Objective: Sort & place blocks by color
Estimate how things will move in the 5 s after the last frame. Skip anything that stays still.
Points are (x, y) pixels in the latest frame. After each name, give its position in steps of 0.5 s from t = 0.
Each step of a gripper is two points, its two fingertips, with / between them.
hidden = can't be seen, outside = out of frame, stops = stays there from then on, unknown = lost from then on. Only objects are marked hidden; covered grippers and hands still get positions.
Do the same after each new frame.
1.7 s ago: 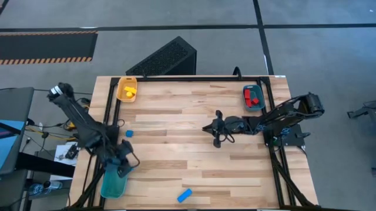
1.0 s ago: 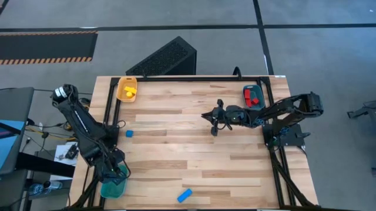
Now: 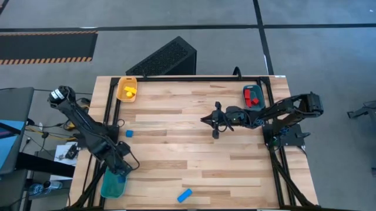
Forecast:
long blue block: (184, 195) (184, 195) (184, 195) (184, 195) (184, 195) (184, 196) (172, 176) (167, 169) (165, 168) (166, 167) (170, 167)
robot's left gripper: (119, 166)/(123, 170) (128, 160)/(131, 164) (155, 151)/(156, 157) (163, 157)/(165, 163) (169, 161)/(171, 167) (171, 156)/(174, 162) (170, 157)/(172, 163) (170, 159)/(172, 165) (155, 150)/(159, 154) stops
robot's right gripper: (200, 121)/(200, 119) (197, 133)/(197, 130) (188, 157)/(185, 148) (185, 179)/(180, 171) (191, 191)/(185, 183) (190, 194)/(185, 185) (188, 174)/(184, 166) (180, 176)/(178, 167) (165, 165)/(164, 157) (166, 165)/(166, 156) (174, 171)/(172, 162)

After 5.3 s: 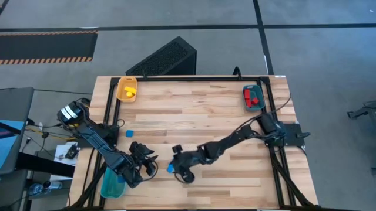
robot's left gripper: (155, 152)/(158, 156) (155, 153)/(158, 157) (164, 160)/(166, 167) (164, 158)/(167, 167) (166, 162)/(168, 171) (168, 167)/(169, 171) (162, 166)/(162, 170) (124, 184)/(125, 187) (111, 175)/(114, 181) (112, 167)/(115, 178) (135, 144)/(141, 153)
robot's right gripper: (173, 173)/(170, 165) (174, 167)/(171, 158) (173, 162)/(172, 158) (173, 165)/(172, 161) (169, 169)/(169, 165) (170, 169)/(170, 165) (169, 171)/(168, 161) (171, 171)/(170, 159) (170, 170)/(170, 158) (154, 163)/(155, 152) (137, 147)/(138, 136)

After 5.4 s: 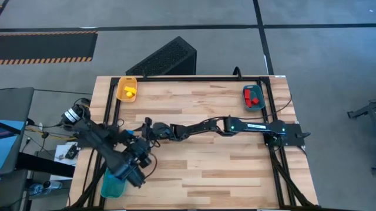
robot's left gripper: (139, 136)/(146, 144) (142, 121)/(149, 129) (139, 121)/(146, 128) (120, 126)/(129, 132) (123, 130)/(131, 135) (132, 131)/(140, 136) (138, 130)/(146, 135) (140, 128)/(147, 133) (132, 122)/(139, 126) (127, 126)/(134, 131) (127, 129)/(135, 134)
robot's right gripper: (132, 141)/(133, 130) (138, 134)/(140, 125) (138, 128)/(137, 121) (136, 122)/(135, 119) (136, 110)/(136, 109) (146, 99)/(146, 99) (154, 107)/(154, 107) (177, 102)/(177, 102) (187, 108)/(187, 107) stops

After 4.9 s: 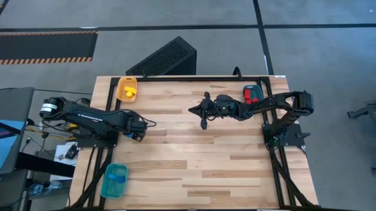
robot's left gripper: (127, 129)/(135, 133) (126, 130)/(133, 136) (130, 131)/(136, 137) (134, 134)/(138, 139) (129, 138)/(132, 143) (128, 138)/(131, 147) (124, 138)/(126, 147) (127, 139)/(128, 143) (131, 138)/(132, 142) (123, 164)/(123, 169) (122, 169)/(123, 175)

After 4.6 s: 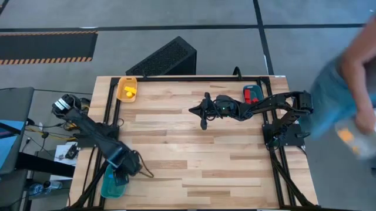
small rounded blue block: hidden (143, 188) (155, 192) (163, 195) (163, 195) (163, 195) (163, 195) (163, 195) (163, 195) (160, 193) (153, 190)
robot's left gripper: (120, 168)/(120, 173) (121, 168)/(122, 175) (125, 167)/(125, 174) (155, 166)/(153, 174) (162, 179)/(159, 185) (163, 181)/(158, 186) (165, 179)/(160, 182) (168, 184)/(166, 194) (167, 189)/(163, 203) (168, 188)/(165, 199) (166, 193)/(165, 199)
robot's right gripper: (188, 111)/(189, 109) (188, 115)/(188, 114) (189, 123)/(189, 122) (191, 127)/(191, 126) (187, 136)/(187, 136) (191, 145)/(191, 145) stops

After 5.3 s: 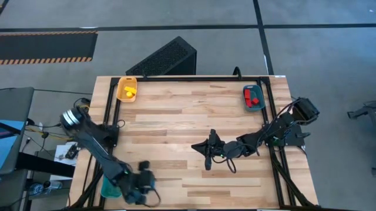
small rounded blue block: (149, 188) hidden hidden hidden hidden hidden (113, 189) stops
robot's left gripper: (157, 183)/(157, 189) (120, 176)/(120, 183) (113, 172)/(114, 181) (135, 161)/(136, 170) (160, 136)/(161, 143) (165, 116)/(166, 122) (156, 109)/(158, 115) (153, 111)/(154, 116) (148, 110)/(149, 115) (145, 111)/(147, 116) (145, 111)/(146, 114)
robot's right gripper: (191, 147)/(192, 146) (192, 148)/(192, 147) (192, 148)/(192, 148) (191, 144)/(191, 143) (182, 142)/(182, 141) (209, 130)/(209, 129) (227, 120)/(227, 119) (237, 114)/(237, 113) stops

